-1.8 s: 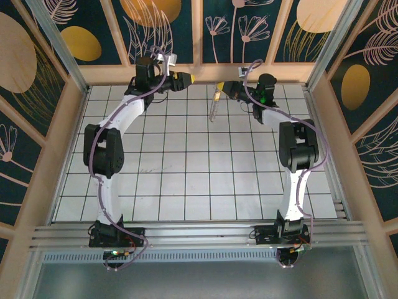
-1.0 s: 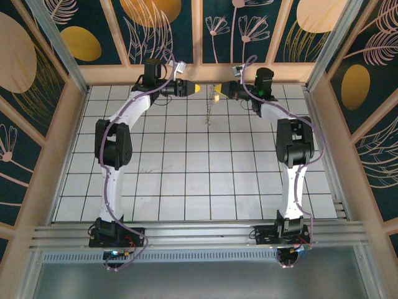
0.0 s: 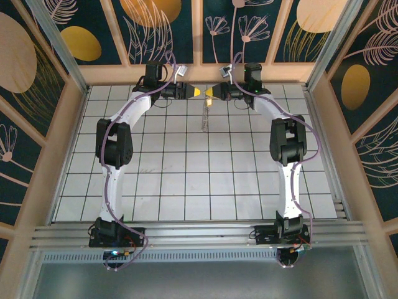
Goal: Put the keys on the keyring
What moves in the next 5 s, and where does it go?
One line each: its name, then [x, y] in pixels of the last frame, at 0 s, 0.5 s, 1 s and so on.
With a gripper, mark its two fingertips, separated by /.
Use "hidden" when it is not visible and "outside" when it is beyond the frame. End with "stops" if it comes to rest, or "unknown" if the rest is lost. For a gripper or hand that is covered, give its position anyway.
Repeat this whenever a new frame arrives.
metal keyring holder with small rings: [205, 112] [201, 114] [201, 115] [201, 114] [200, 114] [200, 114] [201, 114] [203, 112] [200, 108] [197, 103] [201, 105]
key with yellow tag: [210, 102] [206, 105] [205, 105] [205, 104] [205, 104] [205, 104] [205, 103] [205, 102] [203, 97] [202, 92] [206, 95]
robot's right gripper: [206, 93]/[206, 93] [202, 96]/[202, 96] [202, 95]/[202, 95] [202, 95]/[202, 95] [201, 95]/[201, 95] [201, 95]/[201, 95] [201, 94]/[201, 94] [210, 91]/[210, 92] [217, 90]/[219, 91] [214, 94]/[218, 94] [208, 97]/[213, 95]

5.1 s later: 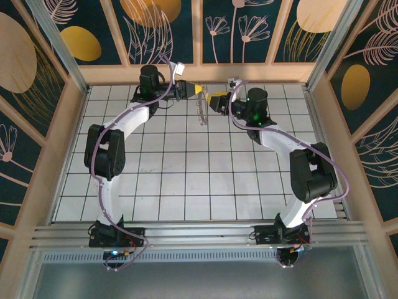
metal keyring holder with small rings: [201, 105] [205, 108] [208, 111] stops
robot's right gripper: [208, 97]/[213, 95] [209, 102]/[213, 99] [207, 100]/[210, 98] [209, 104]/[209, 103] [209, 104]/[209, 104] [209, 106]/[209, 106] [203, 105]/[203, 105] [204, 106]/[205, 105] [220, 111]/[223, 110] [223, 89]/[225, 89] [217, 86]/[217, 88]

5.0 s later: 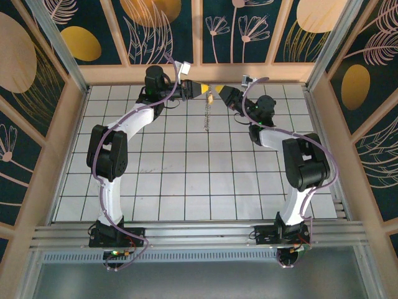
metal keyring holder with small rings: [208, 109] [207, 108] [207, 107] [206, 107] [205, 107] [205, 106] [204, 105] [206, 97] [204, 98] [203, 100] [202, 103]
key with yellow tag: [210, 98] [209, 98] [210, 98] [211, 98] [210, 98] [208, 97] [206, 95] [213, 89] [213, 88] [211, 90] [210, 92]
robot's left gripper: [206, 87]/[206, 87] [206, 87]/[206, 87] [206, 87]/[206, 87] [206, 87]/[206, 87] [206, 87]/[206, 87] [204, 86]/[204, 86] [202, 84]/[202, 85] [193, 78]/[195, 79] [191, 72]/[193, 74] [192, 80]/[193, 81] [192, 83]/[193, 83]
robot's right gripper: [217, 86]/[217, 88] [213, 87]/[213, 88] [212, 87]/[212, 88] [212, 87]/[212, 88] [211, 88]/[211, 88] [209, 87]/[210, 87] [207, 85]/[207, 85] [213, 78]/[213, 78] [214, 77]/[214, 77] [214, 77]/[214, 77] [212, 85]/[212, 85]

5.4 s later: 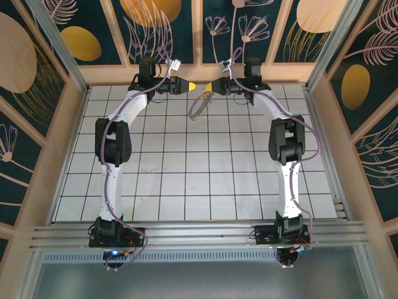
metal keyring holder with small rings: [201, 105] [201, 125] [201, 125] [201, 125] [201, 125] [201, 125] [200, 125] [198, 126] [194, 125] [193, 123] [197, 122]
key with yellow tag: [208, 93] [204, 117] [204, 117] [204, 117] [204, 117] [204, 117] hidden hidden [200, 119] [201, 116] [206, 115]
robot's left gripper: [192, 85]/[193, 86] [192, 93]/[193, 93] [183, 96]/[187, 96] [173, 101]/[178, 100] [166, 95]/[171, 93] [166, 95]/[171, 93] [167, 96]/[172, 94] [167, 96]/[172, 94] [167, 95]/[173, 93] [168, 95]/[173, 93] [173, 93]/[178, 92]
robot's right gripper: [205, 87]/[205, 87] [204, 93]/[204, 93] [212, 114]/[216, 116] [205, 102]/[211, 102] [205, 111]/[212, 109] [200, 111]/[207, 108] [201, 113]/[207, 110] [202, 113]/[203, 113] [202, 113]/[202, 113] [203, 105]/[203, 105] [207, 104]/[207, 104]

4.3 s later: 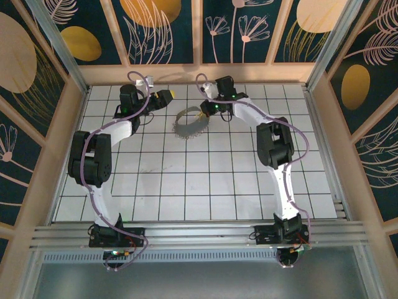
metal keyring holder with small rings: [191, 123] [195, 122] [200, 122] [208, 119] [216, 117] [216, 120] [212, 123] stops
key with yellow tag: [200, 116] [204, 115] [209, 114] [214, 113] [219, 111] [220, 112] [218, 114] stops
robot's left gripper: [168, 95]/[173, 93] [171, 96]/[175, 94] [186, 91]/[191, 93] [190, 101]/[196, 103] [198, 96]/[202, 99] [210, 97]/[212, 101] [211, 102]/[213, 106] [212, 101]/[213, 105] stops
robot's right gripper: [202, 108]/[202, 108] [206, 105]/[206, 105] [209, 104]/[209, 104] [212, 103]/[212, 103] [221, 100]/[221, 100] [221, 101]/[221, 101] [219, 102]/[219, 102] stops

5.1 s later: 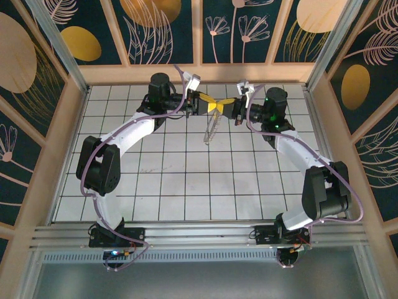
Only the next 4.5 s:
robot's right gripper: [218, 104]/[218, 104] [218, 106]/[218, 106] [218, 108]/[218, 108] [217, 108]/[217, 108] [217, 109]/[217, 109] [217, 108]/[217, 108] [217, 107]/[217, 107] [226, 98]/[230, 94] [226, 107]/[230, 102] [220, 113]/[222, 108]

